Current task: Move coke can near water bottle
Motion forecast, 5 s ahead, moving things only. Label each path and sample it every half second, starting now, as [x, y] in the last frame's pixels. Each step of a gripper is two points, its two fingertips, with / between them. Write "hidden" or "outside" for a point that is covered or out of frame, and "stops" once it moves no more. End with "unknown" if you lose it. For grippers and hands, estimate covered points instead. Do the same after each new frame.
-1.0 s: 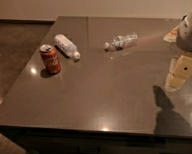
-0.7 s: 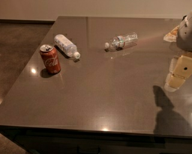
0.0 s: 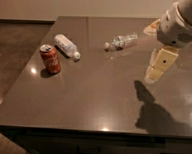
red coke can: [50, 59] [50, 59] [50, 59] [50, 59] [50, 59] [50, 59] [50, 59] [50, 59] [50, 59] [51, 59] [55, 54]
robot gripper: [148, 81]/[145, 32] [123, 76]/[122, 29] [102, 73]/[103, 29] [84, 70]/[87, 29] [68, 71]/[73, 32] [55, 72]/[62, 37] [48, 71]/[56, 39] [42, 70]/[51, 40] [39, 69]/[48, 40] [43, 60]/[50, 50] [47, 55]/[54, 46]

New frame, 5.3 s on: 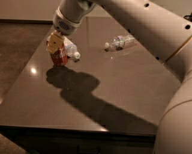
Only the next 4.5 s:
red coke can: [57, 51] [65, 46] [73, 40] [86, 34] [99, 29] [112, 31] [119, 33] [123, 35] [124, 39] [125, 41]
robot gripper: [50, 52]/[56, 42] [58, 46]/[64, 37] [67, 40]/[72, 31] [78, 32]/[83, 25] [90, 26]/[96, 20] [105, 28]/[110, 22] [113, 30]/[118, 24] [117, 33]/[122, 26] [118, 36]/[123, 30] [119, 38]/[124, 32]

